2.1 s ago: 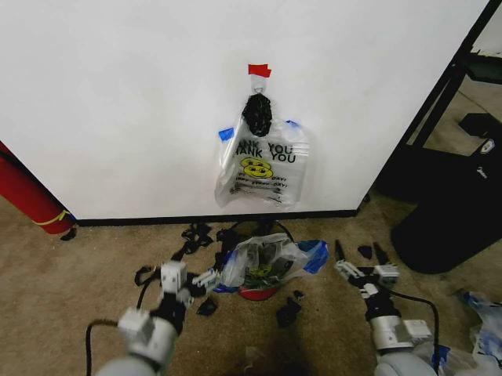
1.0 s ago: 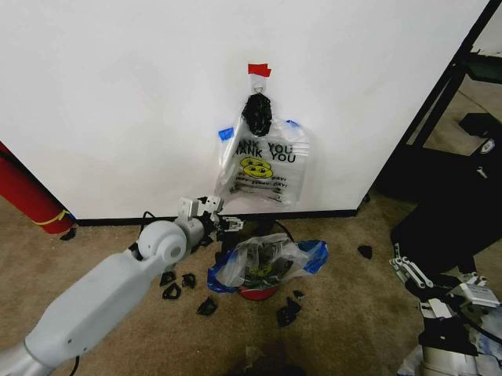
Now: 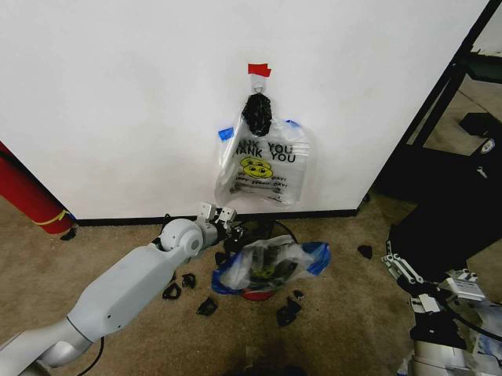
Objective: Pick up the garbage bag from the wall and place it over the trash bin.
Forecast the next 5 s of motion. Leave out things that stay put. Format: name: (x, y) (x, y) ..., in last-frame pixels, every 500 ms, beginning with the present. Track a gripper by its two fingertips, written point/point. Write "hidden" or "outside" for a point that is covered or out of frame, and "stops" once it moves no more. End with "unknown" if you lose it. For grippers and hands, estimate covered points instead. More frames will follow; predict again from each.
clear plastic bag with blue handles: (270, 265) (264, 258) (254, 254) (255, 251) (255, 254) (254, 258) stops
red trash bin with black rim: (260, 259) (253, 255) (243, 253) (243, 252) (242, 254) (241, 257) stops
robot's left gripper: (243, 228)/(246, 229) (236, 225)/(236, 225) (207, 238)/(208, 238) (209, 240)/(210, 240) (210, 247)/(212, 246) (192, 238)/(208, 232) (177, 217)/(208, 214) (150, 218)/(186, 215) (142, 224)/(178, 219) (147, 225)/(183, 221) (148, 225)/(184, 221)
robot's right gripper: (445, 238)/(395, 229) (444, 237)/(395, 228) (432, 241)/(386, 231) (429, 244)/(387, 233) (428, 245)/(386, 233) (421, 246)/(381, 234) (384, 234)/(350, 228) (306, 238)/(278, 238) (291, 248)/(263, 246) (279, 257)/(266, 255) (270, 258)/(270, 258)

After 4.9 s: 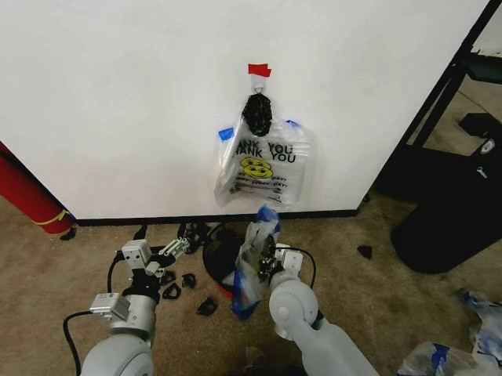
clear plastic bag with blue handles: (256, 261) (262, 251) (267, 241) (276, 236) (286, 235) (289, 234) (288, 234) (284, 233) (271, 233) (273, 226) (275, 225)
red trash bin with black rim: (238, 259) (244, 253) (250, 246) (260, 242) (271, 242) (274, 243) (273, 243) (272, 243) (271, 240) (277, 228) (280, 223)
robot's left gripper: (148, 225)/(183, 220) (154, 221)/(189, 218) (197, 216)/(232, 223) (244, 209)/(278, 219) (271, 219)/(301, 232) (265, 218)/(283, 226) (269, 216)/(271, 217) (257, 209)/(257, 209) (231, 193)/(231, 193) (210, 206)/(211, 206) (218, 219)/(220, 219)
robot's right gripper: (270, 258)/(269, 258) (274, 247)/(274, 247) (288, 235)/(288, 235) (293, 231)/(293, 231) (306, 231)/(306, 231) (306, 232)/(306, 232) (306, 233)/(306, 233) (305, 234)/(305, 234) (305, 233)/(305, 233) (309, 225)/(308, 225) (311, 227)/(311, 227)

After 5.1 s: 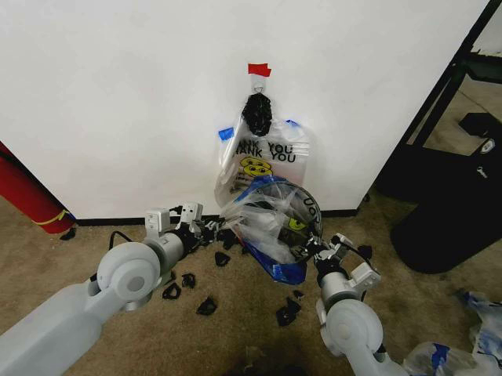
clear plastic bag with blue handles: (275, 225) (285, 222) (290, 221) (287, 221) (284, 221) (285, 222) (287, 222) (284, 223) (285, 223) (288, 223) (289, 223)
red trash bin with black rim: (280, 222) (289, 220) (294, 218) (292, 219) (290, 220) (291, 222) (293, 221) (290, 223) (292, 224) (296, 223) (297, 223)
robot's left gripper: (217, 218)/(223, 218) (215, 212)/(239, 216) (254, 256)/(286, 260) (264, 263)/(290, 263) (273, 263)/(282, 263) (276, 265)/(276, 265) (267, 270)/(267, 270) (262, 267)/(262, 267) (252, 268)/(256, 268) (228, 259)/(248, 260) (249, 232)/(257, 233)
robot's right gripper: (310, 229)/(310, 228) (318, 227)/(318, 227) (326, 230)/(326, 230) (323, 231)/(323, 230) (320, 231)/(319, 231) (321, 232)/(321, 232) (323, 234)/(323, 234) (320, 236)/(320, 236) (321, 237)/(321, 237) (327, 233)/(327, 233) (329, 231)/(329, 230)

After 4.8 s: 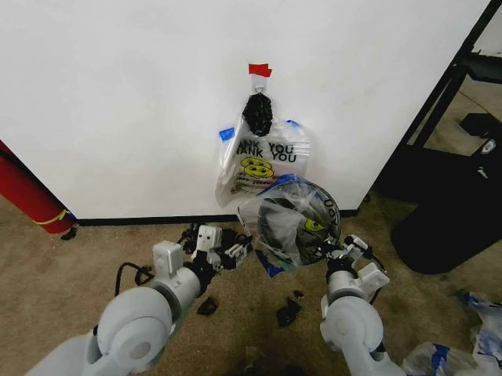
clear plastic bag with blue handles: (289, 223) (289, 223) (289, 222) (288, 221) (287, 220) (287, 222) (286, 223) (294, 222) (306, 220) stops
red trash bin with black rim: (298, 222) (296, 223) (293, 224) (293, 223) (293, 222) (291, 222) (290, 222) (298, 220) (309, 218) (307, 220) (305, 220)
robot's left gripper: (236, 236)/(250, 239) (262, 231)/(262, 231) (295, 228)/(295, 228) (295, 221)/(296, 221) (294, 228)/(294, 229) (289, 226)/(289, 226) (288, 228)/(288, 228) (295, 228)/(295, 228) (305, 206)/(306, 206) (308, 208)/(308, 208) (316, 214)/(317, 214)
robot's right gripper: (329, 230)/(329, 230) (328, 228)/(328, 228) (326, 227)/(326, 227) (326, 226)/(326, 226) (327, 224)/(327, 224) (326, 223)/(326, 223) (324, 225)/(324, 225) (328, 227)/(328, 226) (339, 226)/(338, 226) (340, 228)/(340, 228) (336, 228)/(336, 228)

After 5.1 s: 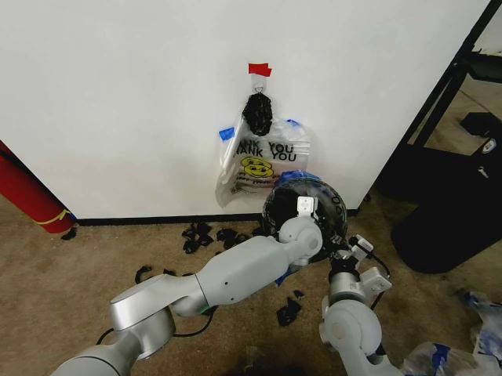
clear plastic bag with blue handles: (303, 222) (304, 221) (305, 220) (305, 219) (303, 219) (303, 221) (308, 224) (311, 228) (309, 226) (305, 222) (303, 223)
robot's left gripper: (315, 216)/(315, 216) (305, 219)/(306, 219) (304, 197)/(304, 197) (318, 202)/(318, 202) (313, 214)/(313, 214) (305, 211)/(305, 211) (328, 220)/(329, 220) (293, 199)/(302, 200) (233, 219)/(257, 217) (247, 244)/(273, 245) (260, 247)/(276, 248)
robot's right gripper: (336, 227)/(336, 227) (335, 226)/(335, 226) (338, 227)/(338, 227) (336, 228)/(336, 228) (337, 225)/(337, 225) (336, 226)/(336, 226) (339, 231)/(339, 231) (342, 236)/(342, 236) (337, 234)/(337, 234) (330, 232)/(330, 232) (328, 234)/(328, 234)

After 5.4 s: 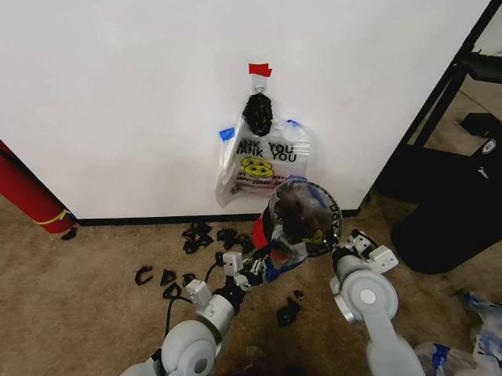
clear plastic bag with blue handles: (302, 225) (299, 225) (295, 224) (294, 227) (292, 226) (292, 228) (290, 231) (289, 235) (288, 239) (284, 241) (282, 241)
red trash bin with black rim: (299, 220) (297, 220) (293, 222) (294, 224) (295, 224) (295, 225) (293, 228) (291, 233) (289, 237) (286, 239) (282, 239)
robot's left gripper: (266, 248)/(270, 249) (261, 249)/(261, 249) (259, 242)/(259, 242) (256, 242)/(257, 242) (225, 252)/(242, 252) (218, 257)/(246, 258) (221, 233)/(248, 232) (226, 203)/(250, 200) (233, 203)/(253, 198) (242, 208)/(259, 204) (244, 205)/(251, 203)
robot's right gripper: (328, 234)/(328, 234) (327, 235)/(327, 235) (321, 237)/(321, 237) (321, 239)/(321, 239) (324, 238)/(324, 238) (324, 238)/(324, 238) (321, 238)/(321, 238) (314, 232)/(314, 232) (317, 229)/(317, 229) (316, 228)/(315, 228) (310, 228)/(310, 228)

